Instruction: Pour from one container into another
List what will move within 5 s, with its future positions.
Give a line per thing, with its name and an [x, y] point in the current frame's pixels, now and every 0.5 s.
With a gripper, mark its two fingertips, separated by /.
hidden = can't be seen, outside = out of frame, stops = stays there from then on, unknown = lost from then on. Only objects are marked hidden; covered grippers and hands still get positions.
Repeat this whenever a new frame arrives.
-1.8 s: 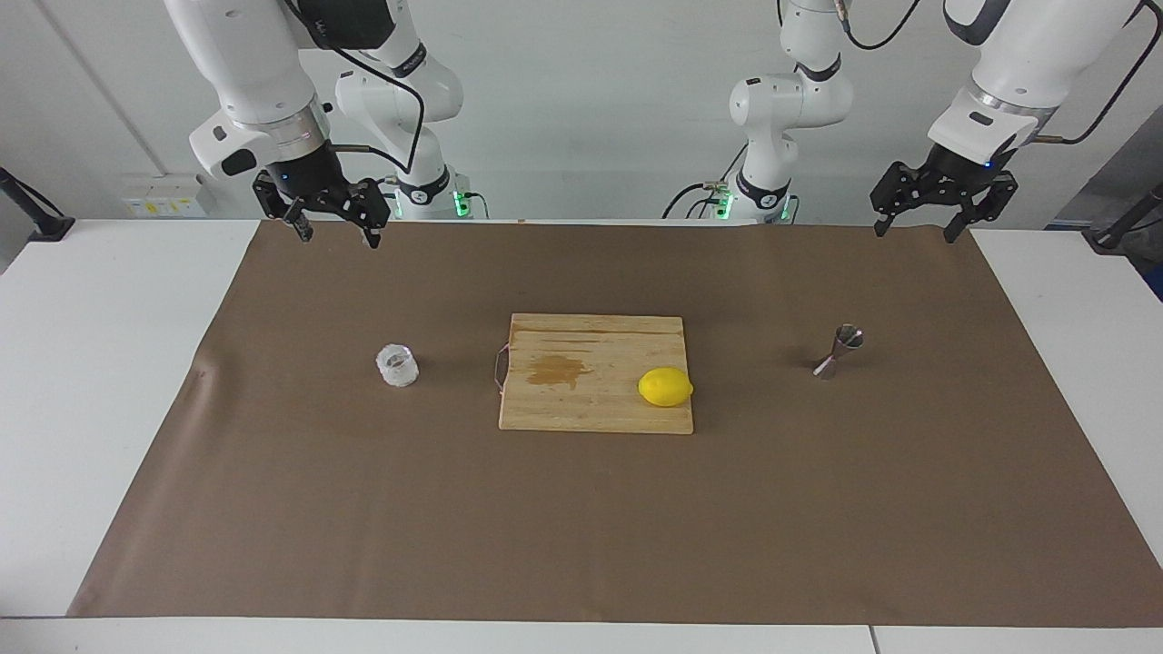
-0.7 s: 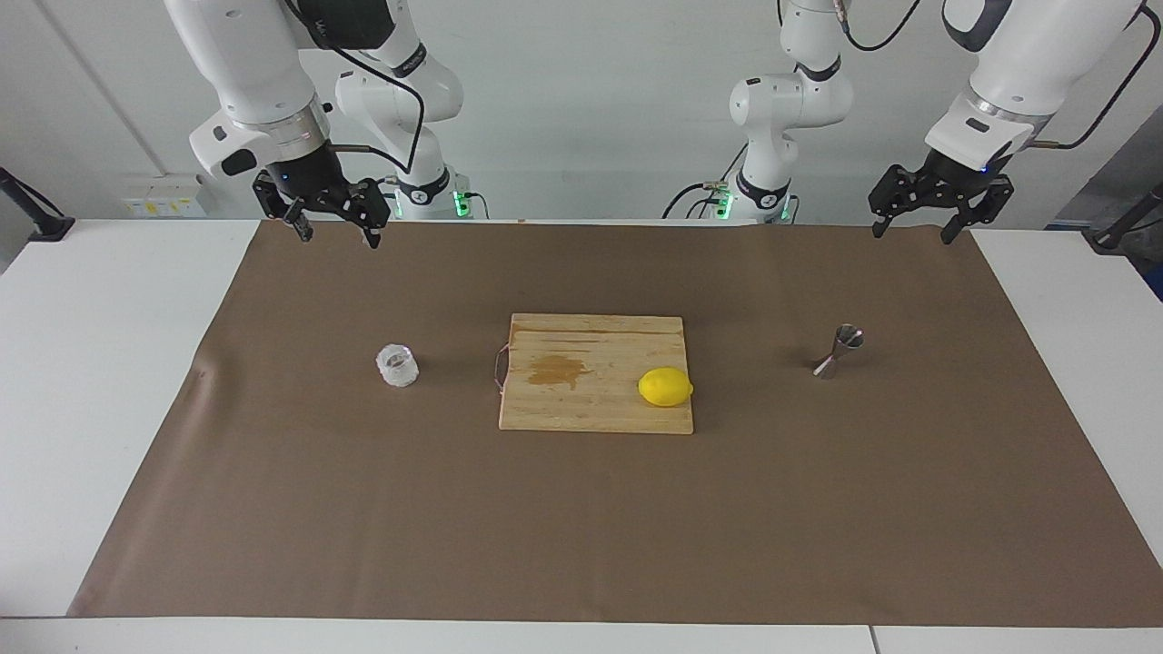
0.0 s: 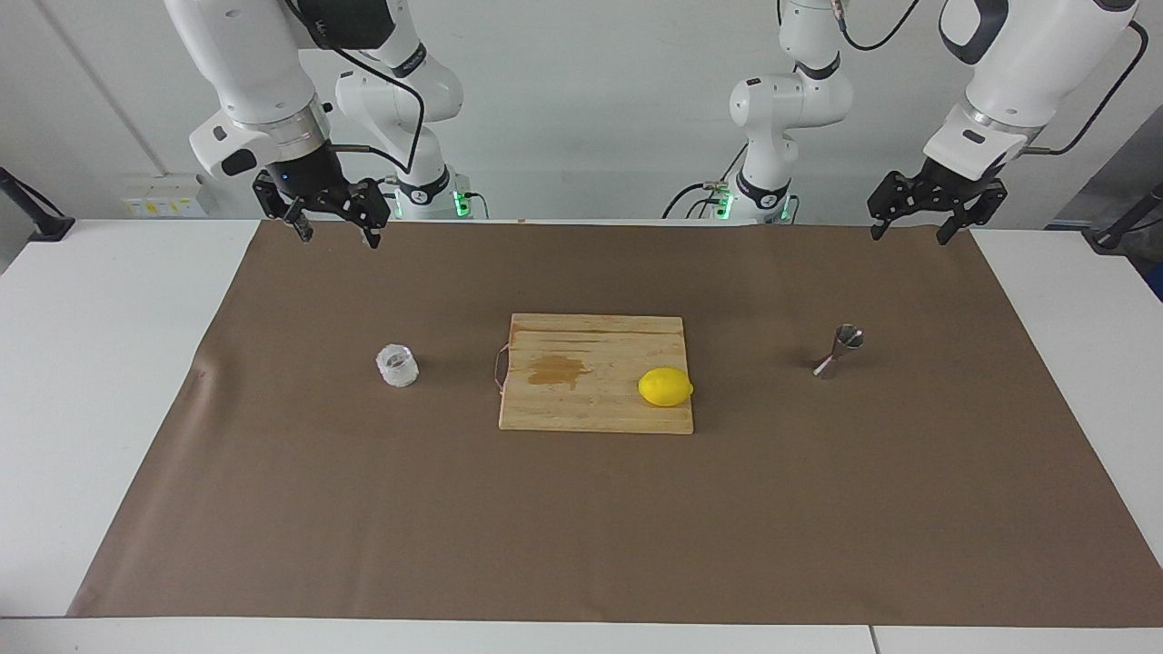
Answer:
robot's left gripper: [882, 235]/[943, 238] [883, 262]/[932, 248] [872, 293]/[889, 263] [867, 323]/[861, 284] [868, 353]/[853, 313] [865, 363]/[849, 324] [864, 367]/[847, 328] stops

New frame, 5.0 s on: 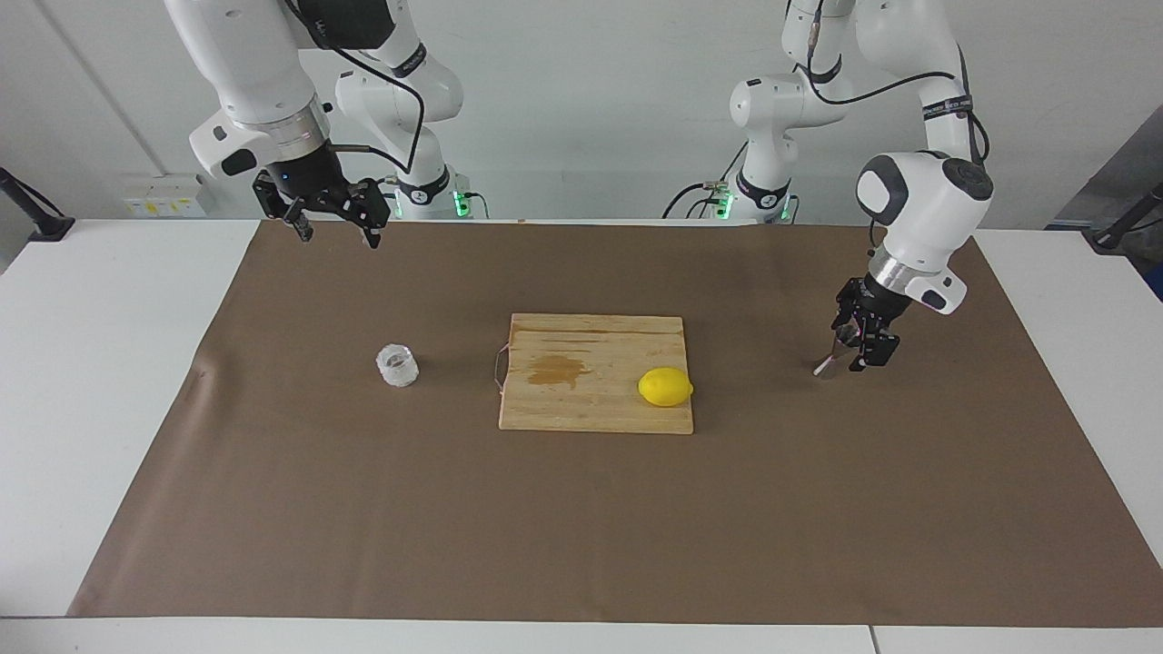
metal jigger: [838, 352] [838, 352] [838, 353] [838, 355] [839, 359] [835, 356] [796, 342] [733, 325] [659, 314] [607, 326] [575, 348]
robot's left gripper: [858, 370]/[840, 332] [855, 369]/[840, 336] [853, 367]/[840, 340] [850, 365]/[841, 344] [848, 363]/[841, 347] [847, 361]/[840, 345] [821, 347]/[816, 330] [736, 322]/[732, 304] [652, 315]/[649, 298] [602, 331]/[600, 314] [572, 353]/[571, 336]

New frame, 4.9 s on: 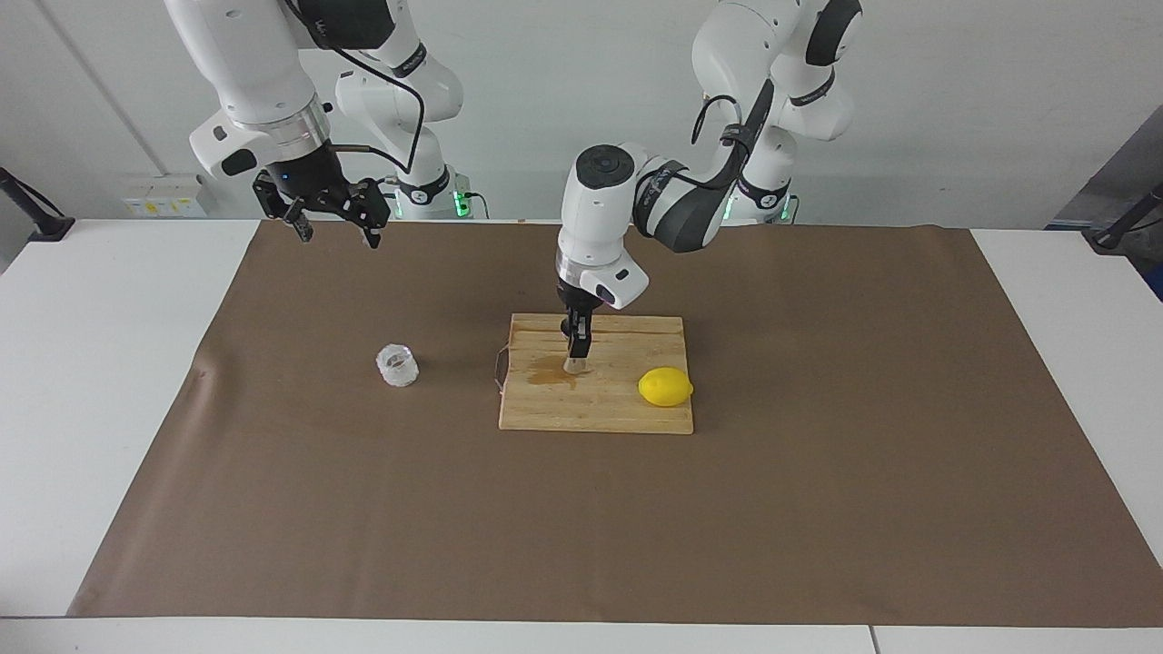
robot's left gripper: [574, 353]/[573, 336] [570, 354]/[568, 338] [570, 360]/[568, 344] [570, 361]/[568, 344] [570, 366]/[568, 337] [584, 361]/[583, 321] [626, 320]/[640, 280] [702, 296]/[731, 263] [784, 296]/[832, 276] [845, 295]/[905, 291] [859, 273]/[923, 275]
robot's right gripper: [311, 237]/[374, 243] [311, 237]/[374, 243] [311, 237]/[374, 243] [311, 237]/[374, 243] [311, 237]/[374, 243] [311, 237]/[374, 243] [311, 237]/[374, 243] [308, 239]/[372, 240] [307, 274]/[366, 249] [323, 309]/[360, 267] [355, 346]/[371, 301]

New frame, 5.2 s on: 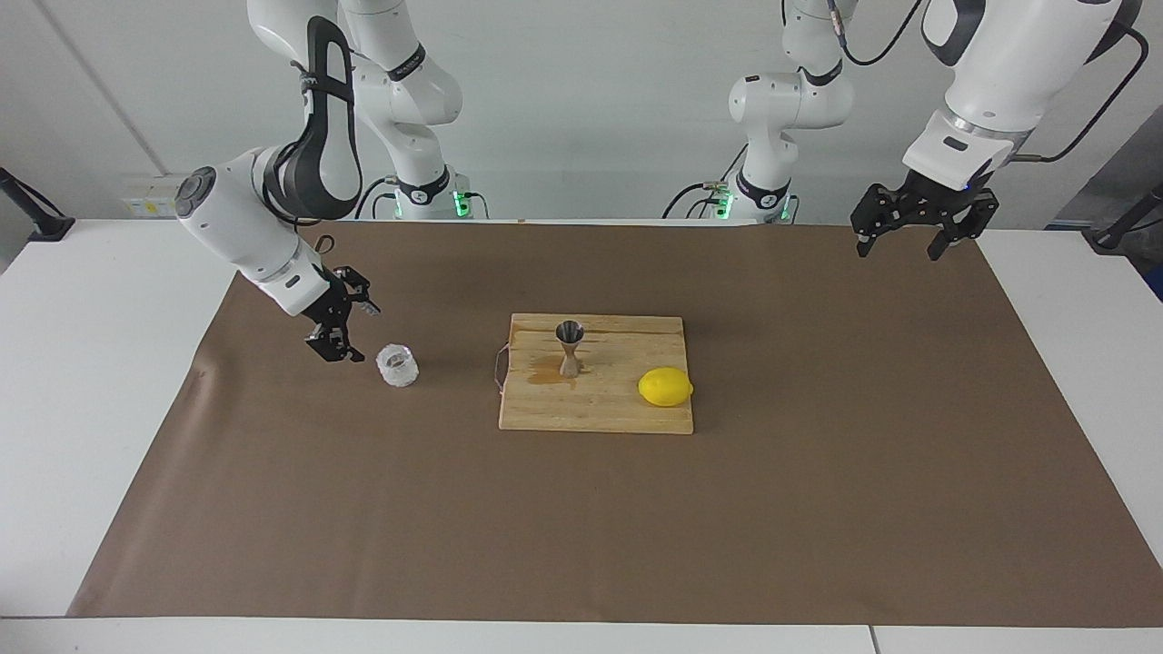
small clear glass: [398, 365] [398, 365] [398, 365] [398, 365] [398, 365] [402, 364] [410, 360] [433, 357] [484, 343] [521, 333] [531, 334]
robot's right gripper: [362, 358]/[376, 315] [366, 375]/[378, 333] [376, 381]/[386, 341] [390, 385]/[399, 344] [395, 385]/[404, 345] [399, 385]/[408, 347] [412, 379]/[416, 357] [434, 379]/[440, 356] [482, 369]/[491, 345] [515, 358]/[520, 335] [523, 359]/[524, 337]

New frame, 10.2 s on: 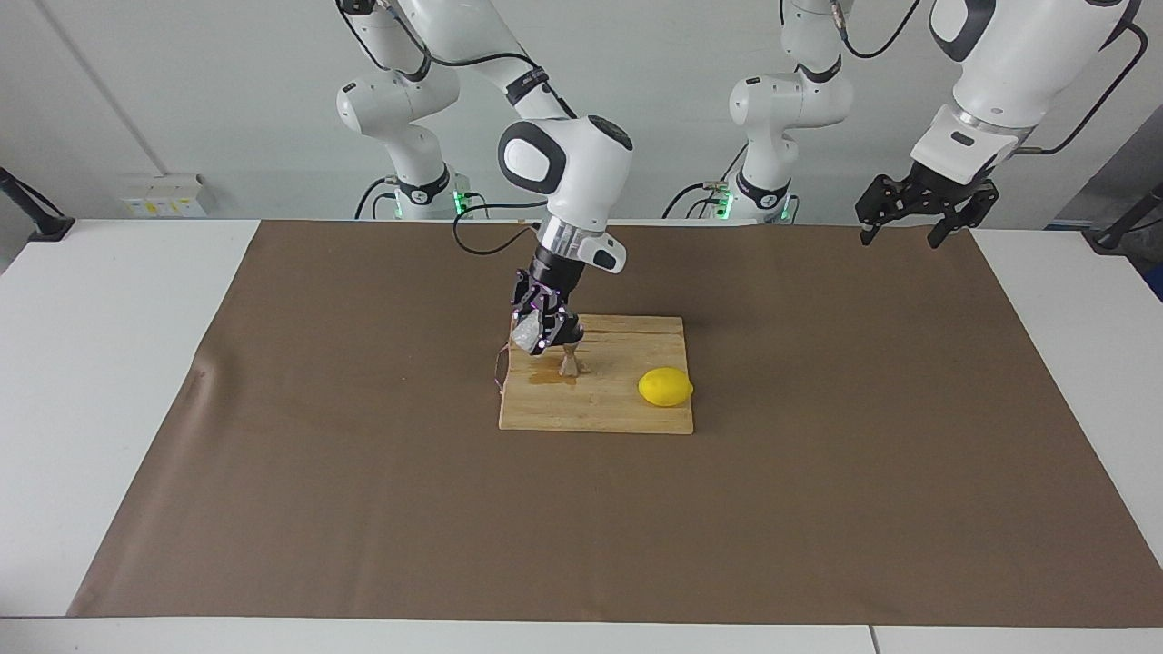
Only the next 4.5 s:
robot's right gripper: [534, 356]/[519, 338] [541, 349]/[526, 331] [537, 347]/[523, 329] [541, 351]/[528, 333] [549, 344]/[536, 327] [547, 344]/[533, 327] [547, 343]/[532, 326] [544, 342]/[530, 326] [539, 336]/[527, 319] [530, 331]/[523, 313]

